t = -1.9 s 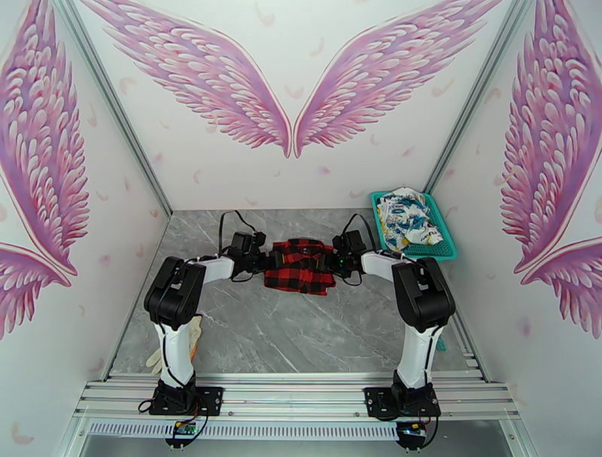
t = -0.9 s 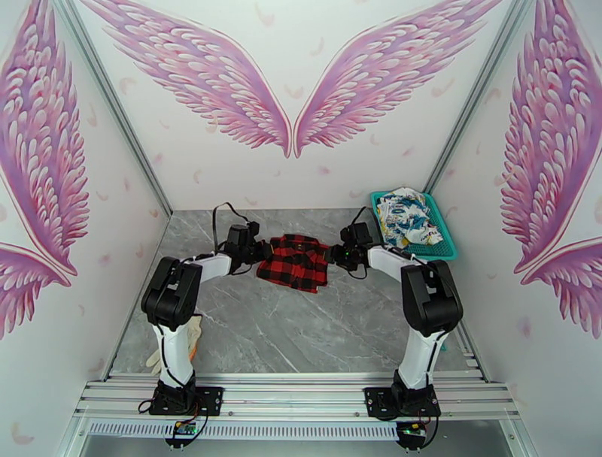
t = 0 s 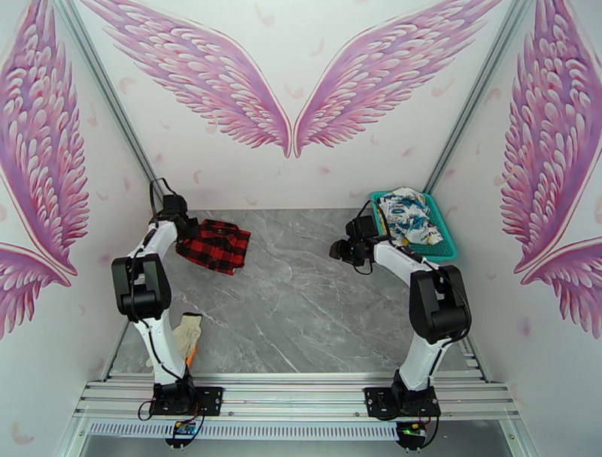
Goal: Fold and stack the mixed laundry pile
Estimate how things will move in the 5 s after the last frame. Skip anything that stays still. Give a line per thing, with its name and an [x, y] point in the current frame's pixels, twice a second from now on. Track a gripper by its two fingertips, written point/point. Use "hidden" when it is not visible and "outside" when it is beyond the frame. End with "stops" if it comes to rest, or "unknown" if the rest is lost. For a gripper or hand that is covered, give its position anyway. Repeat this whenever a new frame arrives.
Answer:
red and black plaid shirt: [214, 246] [204, 245] [194, 243] [185, 241] [179, 241] [172, 240] stops
white, yellow and blue printed shorts: [407, 220] [407, 220] [407, 220] [407, 220] [407, 220] [407, 220] [406, 221] [405, 221] [405, 222] [404, 223] [370, 217]
left gripper: [198, 228]/[198, 232] [201, 227]/[201, 231] [203, 226]/[203, 229] [204, 226]/[203, 230] [202, 227]/[201, 235] [200, 229]/[199, 239] [234, 228]/[233, 236] [267, 226]/[267, 232] [273, 244]/[273, 251] [272, 246]/[272, 253] [267, 250]/[267, 257]
right gripper: [330, 247]/[329, 255] [330, 248]/[329, 256] [330, 249]/[329, 257] [333, 245]/[332, 253] [339, 235]/[337, 243] [345, 225]/[343, 232] [368, 222]/[367, 230] [390, 220]/[391, 228] [393, 225]/[394, 230] [395, 218]/[395, 222] [362, 196]/[362, 200]

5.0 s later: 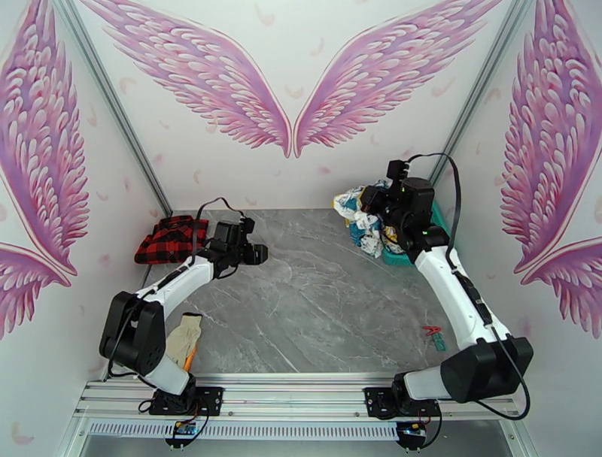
white, yellow and blue printed shorts: [370, 217] [301, 226] [301, 270] [301, 270] [300, 270] [313, 260] [324, 252] [318, 255] [299, 272] [285, 286] [285, 286]
left gripper: [267, 250]/[267, 257] [258, 248]/[258, 255] [252, 277]/[252, 284] [264, 291]/[264, 297] [262, 291]/[262, 298] [278, 292]/[277, 299] [278, 270]/[278, 276] [251, 229]/[251, 234] [247, 217]/[247, 221] [251, 234]/[251, 239] [238, 259]/[238, 267]
right gripper: [362, 196]/[362, 200] [322, 193]/[322, 197] [333, 257]/[333, 262] [293, 287]/[295, 295] [285, 280]/[287, 285] [326, 241]/[327, 245] [357, 224]/[357, 229] [389, 216]/[389, 220] [369, 213]/[368, 217] [330, 229]/[330, 235] [326, 257]/[326, 266]

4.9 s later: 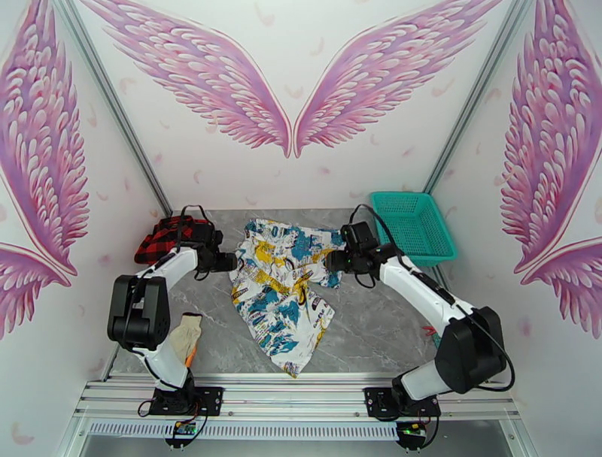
white, yellow and blue printed shorts: [285, 287] [285, 281] [286, 274] [288, 274] [288, 273] [288, 270] [288, 267] [288, 267] [290, 265] [287, 251] [297, 252]
left gripper: [237, 258]/[237, 266] [240, 263]/[240, 270] [243, 268]/[243, 275] [241, 273]/[242, 282] [239, 269]/[241, 280] [237, 272]/[239, 280] [234, 276]/[237, 286] [232, 276]/[235, 284] [232, 268]/[233, 272] [215, 228]/[217, 233] [195, 224]/[196, 228]
right gripper: [326, 258]/[326, 266] [327, 256]/[327, 263] [327, 254]/[327, 261] [329, 271]/[329, 279] [328, 303]/[328, 311] [329, 301]/[328, 307] [337, 292]/[337, 297] [337, 292]/[337, 297] [340, 290]/[340, 294] [372, 252]/[371, 257] [418, 237]/[416, 241]

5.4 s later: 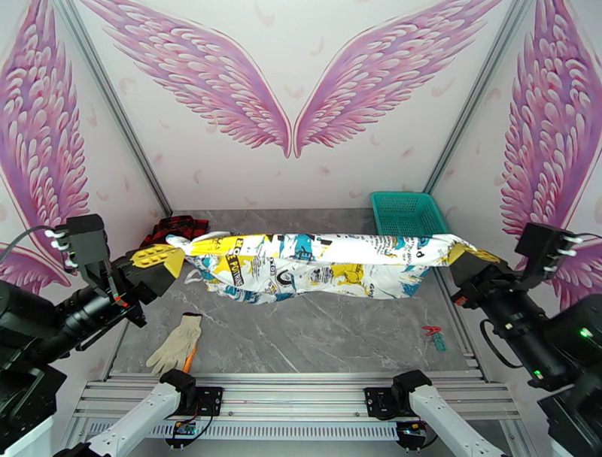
white, yellow and blue printed shorts: [312, 265] [295, 282] [293, 184] [298, 234] [302, 270] [303, 276] stops
left gripper: [182, 247]/[183, 252] [216, 200]/[216, 205] [210, 121]/[210, 126] [224, 240]/[225, 244] [234, 284]/[235, 293] [246, 266]/[247, 275] [256, 242]/[258, 249] [255, 236]/[257, 243] [253, 244]/[255, 252] [244, 299]/[247, 309] [246, 306]/[247, 313]
right gripper: [452, 247]/[451, 252] [400, 223]/[399, 228] [384, 152]/[382, 157] [370, 253]/[369, 258] [366, 289]/[365, 298] [347, 263]/[346, 272] [330, 233]/[329, 241] [339, 234]/[337, 241] [349, 247]/[346, 257] [367, 300]/[365, 310] [370, 313]/[375, 323]

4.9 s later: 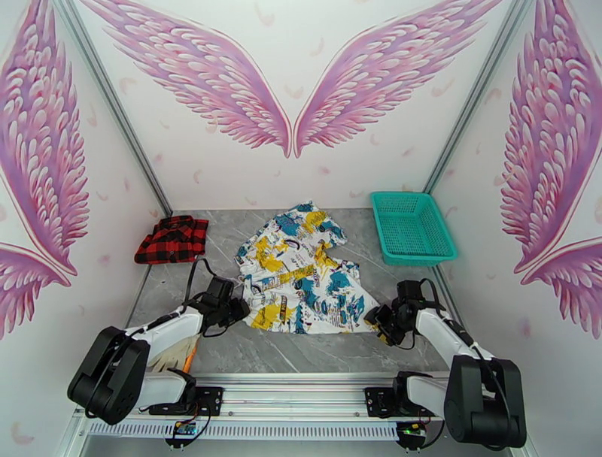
white, yellow and blue printed shorts: [303, 276] [299, 274] [296, 270] [294, 259] [291, 246] [287, 249] stops
left gripper: [247, 307]/[248, 313] [241, 304]/[242, 310] [234, 298]/[235, 302] [230, 273]/[232, 277] [228, 252]/[231, 256] [226, 245]/[231, 252] [228, 243]/[233, 252] [236, 246]/[240, 255] [238, 248]/[242, 257] [238, 248]/[243, 256] [250, 258]/[253, 266]
right gripper: [368, 315]/[374, 326] [377, 305]/[379, 312] [379, 286]/[377, 290] [356, 230]/[354, 234] [330, 187]/[328, 191] [315, 195]/[313, 200] [307, 198]/[305, 204] [310, 204]/[307, 213] [315, 221]/[313, 229] [329, 222]/[327, 230] [338, 230]/[336, 238]

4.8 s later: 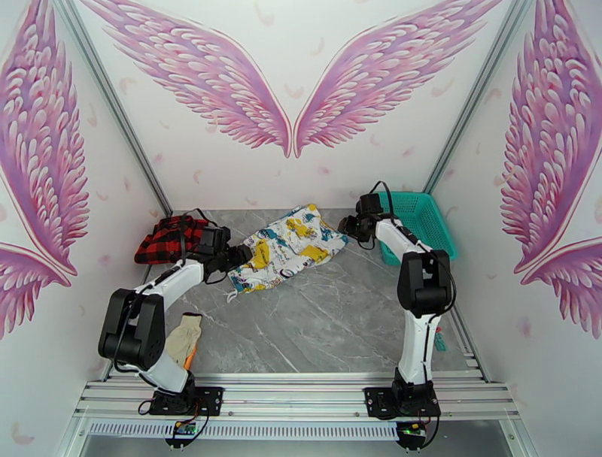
white, yellow and blue printed shorts: [284, 250] [285, 249] [286, 250] [288, 251] [287, 250] [281, 253] [267, 262] [254, 273] [257, 276] [263, 276] [267, 277]
left gripper: [248, 248]/[252, 257] [249, 262]/[252, 270] [246, 260]/[249, 269] [240, 260]/[243, 267] [237, 263]/[239, 268] [231, 265]/[233, 270] [220, 267]/[222, 272] [219, 265]/[221, 270] [232, 257]/[233, 262] [252, 246]/[253, 252] [273, 235]/[274, 243]
right gripper: [341, 222]/[339, 230] [338, 231]/[336, 238] [343, 225]/[341, 232] [343, 223]/[341, 232] [327, 226]/[326, 233] [305, 235]/[304, 240] [271, 253]/[271, 258] [240, 267]/[241, 271] [254, 260]/[254, 267] [281, 254]/[279, 263] [297, 256]/[295, 265]

